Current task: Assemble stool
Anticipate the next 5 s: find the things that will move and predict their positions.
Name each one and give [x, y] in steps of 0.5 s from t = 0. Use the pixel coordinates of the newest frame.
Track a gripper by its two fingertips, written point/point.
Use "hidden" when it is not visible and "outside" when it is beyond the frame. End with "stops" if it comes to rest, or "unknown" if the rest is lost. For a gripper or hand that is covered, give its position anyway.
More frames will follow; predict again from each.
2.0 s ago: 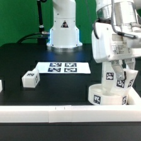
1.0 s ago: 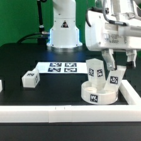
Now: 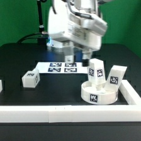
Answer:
gripper: [89, 65]/[77, 63] [50, 66]/[36, 62] [47, 73]/[44, 72] [39, 75]/[51, 77] [28, 75]/[52, 78] [18, 75]/[44, 79] [11, 75]/[36, 76] [10, 71]/[33, 73] [7, 73]/[30, 76] [16, 73]/[38, 76] [17, 76]/[39, 76]

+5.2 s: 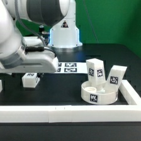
white stool leg: [31, 78] [31, 78] [31, 78] [31, 77] [31, 72] [41, 64] [48, 64] [59, 61] [65, 60] [77, 65] [90, 68]
gripper: [16, 76]/[38, 76] [17, 79]/[38, 80] [20, 80]/[40, 82] [23, 81]/[37, 82] [26, 74]/[36, 74] [37, 64]/[48, 66] [43, 64]/[55, 65] [51, 63]/[64, 64] [59, 54]/[72, 55] [70, 57]/[83, 58] [81, 62]/[94, 63]

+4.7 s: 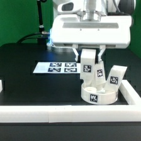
white stool leg: [88, 68] [92, 69] [94, 70] [92, 71] [92, 72] [91, 76] [92, 75] stops
gripper: [81, 61]/[95, 61] [84, 63]/[98, 63] [87, 65]/[101, 65] [87, 65]/[100, 66] [85, 66]/[99, 66] [85, 71]/[99, 72] [86, 70]/[99, 71] [81, 71]/[104, 73] [78, 61]/[105, 61] [77, 63]/[103, 63] [77, 63]/[103, 63]

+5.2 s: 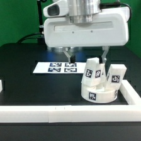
white round stool seat: [99, 92] [99, 92] [99, 92] [99, 92] [99, 92] [99, 92] [99, 92] [100, 92] [101, 92] [103, 92] [105, 92]
white stool leg: [97, 72] [97, 72] [97, 72] [97, 72] [97, 72] [97, 72] [97, 72] [97, 73] [98, 73] [99, 73] [100, 73]
white stool leg: [115, 79] [115, 79] [115, 79] [115, 79] [115, 79] [115, 79] [115, 79] [115, 79] [117, 79] [119, 79] [121, 78]
white stool leg: [92, 74] [92, 74] [92, 74] [92, 74] [92, 74] [92, 74] [92, 74] [92, 75] [94, 76] [97, 76] [99, 76]
gripper: [75, 62]/[100, 62] [73, 62]/[97, 63] [85, 57]/[101, 63] [86, 58]/[100, 65] [88, 61]/[105, 67] [87, 63]/[105, 69] [90, 64]/[99, 67] [93, 66]/[98, 69] [96, 66]/[95, 69] [102, 67]/[94, 70] [105, 67]/[95, 70]

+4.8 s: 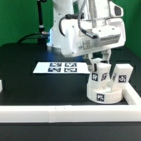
white round stool seat: [105, 92] [106, 92] [101, 92] stops
white stool leg: [121, 78] [122, 78] [117, 79] stops
white stool leg: [99, 76] [100, 76] [94, 78] stops
gripper: [104, 67]/[95, 70] [106, 68]/[95, 69] [100, 69]/[81, 70] [93, 57]/[79, 53] [87, 57]/[90, 53] [81, 58]/[100, 54] [77, 57]/[105, 56] [79, 57]/[107, 57] [82, 61]/[108, 58] [79, 64]/[105, 61] [80, 67]/[106, 65]

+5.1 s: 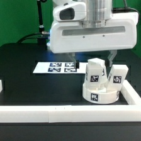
white round stool seat: [101, 92] [101, 92] [101, 93] [103, 93] [106, 94] [107, 95] [108, 96] stops
white stool leg: [98, 73] [97, 73] [97, 73] [97, 74] [96, 75] [95, 77] [93, 80] stops
white stool leg: [117, 79] [116, 79] [116, 79] [118, 78] [120, 77] [119, 76] [116, 76] stops
white stool leg: [94, 78] [92, 78] [91, 78] [94, 79] [100, 81] [106, 82] [111, 82] stops
gripper: [80, 67]/[105, 65] [85, 67]/[98, 67] [84, 67]/[98, 67] [91, 67]/[101, 70] [99, 67]/[103, 71] [105, 68]/[101, 72] [115, 69]/[108, 72] [116, 64]/[106, 68] [112, 58]/[114, 60] [98, 60]/[119, 60] [92, 61]/[119, 60]

